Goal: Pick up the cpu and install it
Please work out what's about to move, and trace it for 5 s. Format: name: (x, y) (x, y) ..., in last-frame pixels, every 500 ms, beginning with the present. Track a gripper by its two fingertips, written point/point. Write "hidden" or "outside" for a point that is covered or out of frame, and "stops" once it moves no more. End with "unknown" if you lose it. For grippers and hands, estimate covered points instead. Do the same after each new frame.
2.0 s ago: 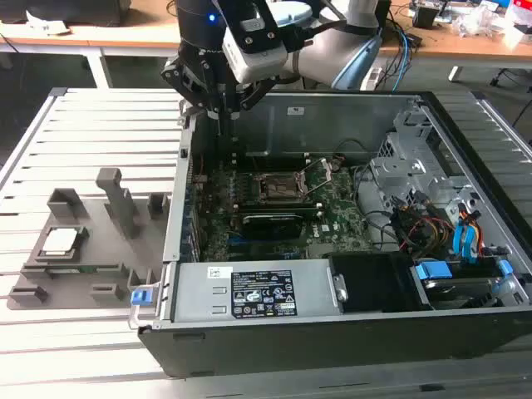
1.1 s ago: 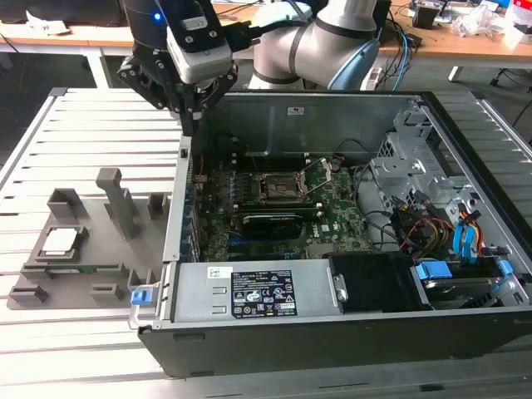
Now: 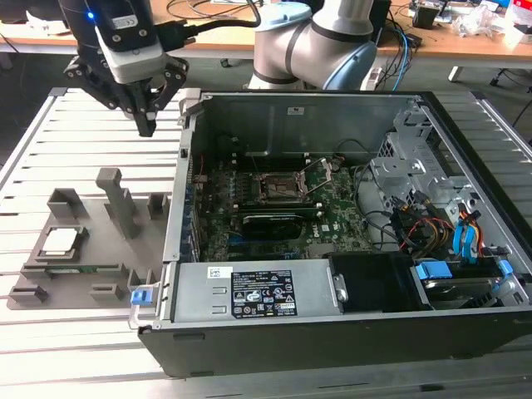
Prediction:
gripper: (148, 137)/(148, 137) (130, 138)/(129, 138) (114, 138)/(114, 138) (96, 139)/(95, 139) (81, 139)/(81, 139) (66, 139)/(66, 139) (43, 140)/(43, 140) (29, 140)/(28, 140) (27, 143)/(27, 143) stops

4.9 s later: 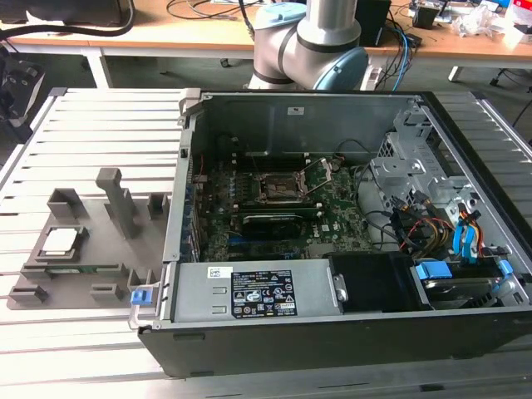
gripper: (26, 146)/(26, 146) (26, 146)/(25, 146) (26, 146)/(25, 146) (39, 146)/(12, 146) (45, 148)/outside (46, 147)/outside (47, 149)/outside (50, 153)/(1, 156) (52, 156)/(4, 159) (53, 158)/(5, 161) (54, 160)/(6, 162)

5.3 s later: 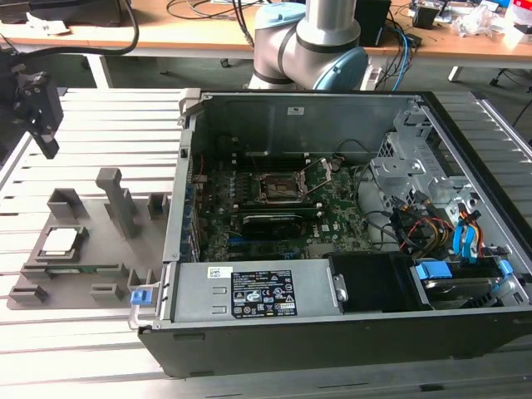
gripper: (54, 161)/(7, 164) (56, 163)/(9, 166) (57, 166)/(11, 169) (59, 168)/(13, 171) (60, 171)/(14, 173) (62, 174)/(17, 177) (63, 176)/(18, 179) (64, 178)/(20, 181) (66, 181)/(22, 184) (67, 183)/(23, 186) (68, 185)/(25, 188)

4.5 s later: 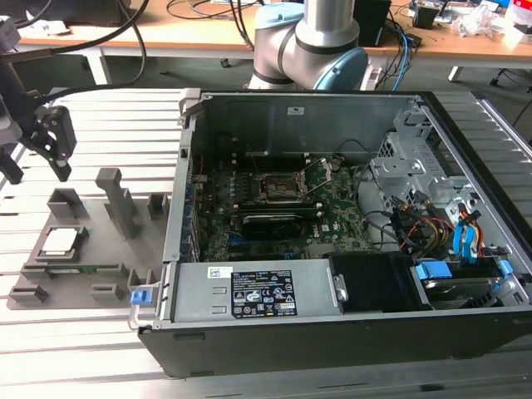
gripper: (67, 183)/(23, 186) (68, 185)/(25, 188) (69, 187)/(26, 190) (71, 189)/(28, 192) (72, 192)/(30, 195) (74, 195)/(32, 197) (75, 197)/(34, 200) (77, 200)/(36, 203) (79, 203)/(38, 205) (80, 205)/(40, 208) (81, 208)/(41, 210)

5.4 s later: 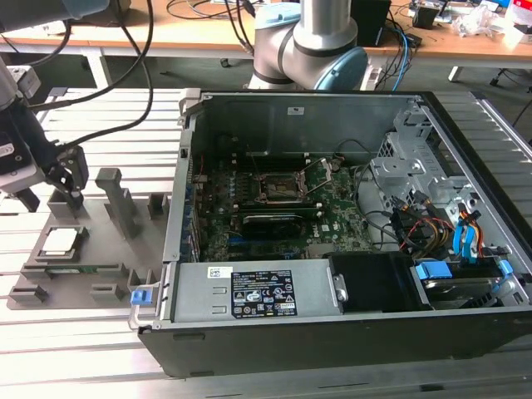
gripper: (80, 210)/(40, 213) (80, 213)/(41, 216) (78, 216)/(39, 219) (83, 225)/(46, 227) (80, 229)/(42, 232) (78, 237)/(40, 239) (77, 239)/(39, 241) (78, 240)/(41, 242) (80, 241)/(43, 244) stops

